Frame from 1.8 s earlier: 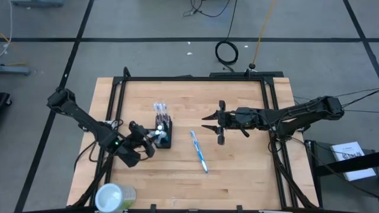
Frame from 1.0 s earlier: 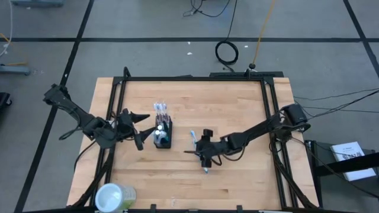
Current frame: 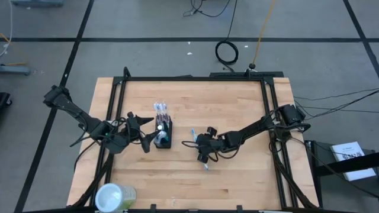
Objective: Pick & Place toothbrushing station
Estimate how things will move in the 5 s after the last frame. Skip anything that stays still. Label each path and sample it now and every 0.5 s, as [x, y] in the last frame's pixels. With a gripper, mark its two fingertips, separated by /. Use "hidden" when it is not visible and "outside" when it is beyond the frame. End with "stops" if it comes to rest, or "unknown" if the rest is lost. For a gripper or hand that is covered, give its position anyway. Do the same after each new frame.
blue and white toothbrush: [201, 154] [198, 145] [198, 142] [198, 130] [199, 129] [199, 129] [193, 128] [178, 130] [164, 135] [160, 135] [160, 136]
robot's left gripper: [155, 118]/[161, 130] [155, 118]/[161, 129] [156, 116]/[162, 127] [176, 124]/[180, 138] [188, 125]/[190, 139] [192, 120]/[194, 132] [193, 125]/[193, 125] [180, 130]/[180, 131] [162, 135]/[162, 135] stops
robot's right gripper: [196, 147]/[198, 141] [197, 146]/[197, 145] [193, 140]/[193, 140] [189, 130]/[189, 130] [190, 129]/[190, 129] [190, 131]/[190, 131] [189, 131]/[189, 131] [197, 130]/[197, 124] [202, 131]/[202, 124] stops

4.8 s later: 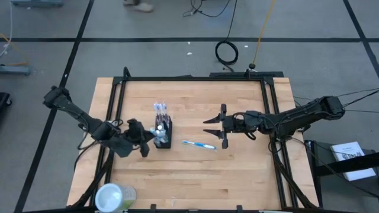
blue and white toothbrush: [199, 144] [199, 144] [199, 144] [199, 144] [199, 144] hidden [197, 141] [192, 125] [191, 124] [191, 124] [184, 125]
robot's left gripper: [157, 133]/[157, 134] [163, 137]/[164, 138] [164, 139]/[165, 140] [161, 133]/[164, 139] [157, 121]/[160, 130] [158, 123]/[162, 131] [161, 125]/[165, 133] [164, 124]/[167, 133] [179, 121]/[183, 131] [184, 117]/[188, 128] [185, 120]/[185, 120]
robot's right gripper: [203, 129]/[203, 123] [203, 129]/[203, 123] [203, 130]/[203, 123] [200, 136]/[200, 129] [191, 147]/[192, 138] [200, 147]/[200, 141] [201, 144]/[201, 143] [193, 119]/[193, 119] [188, 124]/[188, 124] stops

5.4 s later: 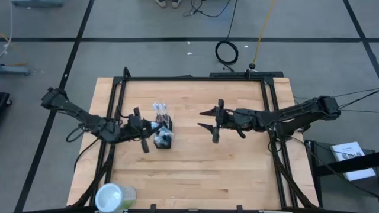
blue and white toothbrush: [163, 130] [163, 135] [161, 135] [161, 135] [162, 136] [161, 136] [157, 135] stops
robot's left gripper: [164, 123]/[164, 123] [164, 128]/[164, 129] [159, 125]/[159, 126] [163, 128]/[163, 128] [167, 131]/[167, 131] [166, 131]/[168, 134] [163, 130]/[168, 137] [159, 124]/[161, 132] [154, 122]/[155, 133] [155, 116]/[157, 127] [145, 106]/[147, 115]
robot's right gripper: [198, 123]/[199, 114] [199, 124]/[201, 115] [199, 124]/[201, 116] [199, 124]/[201, 116] [199, 124]/[201, 116] [199, 124]/[201, 116] [199, 124]/[201, 116] [199, 124]/[201, 116] [216, 125]/[217, 117] [224, 129]/[224, 121] [228, 124]/[229, 116]

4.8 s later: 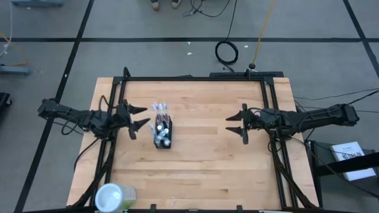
robot's left gripper: [148, 109]/[151, 119] [141, 103]/[144, 111] [137, 103]/[141, 110] [136, 103]/[141, 110] [136, 103]/[140, 110] [141, 107]/[144, 115] [145, 114]/[147, 123] stops
robot's right gripper: [225, 128]/[226, 120] [230, 119]/[231, 111] [234, 117]/[235, 109] [236, 115]/[238, 108] [238, 115]/[239, 108] [238, 116]/[239, 109] [238, 122]/[238, 114] [237, 125]/[237, 117] [240, 135]/[237, 127] [237, 132]/[236, 124] [235, 129]/[235, 122]

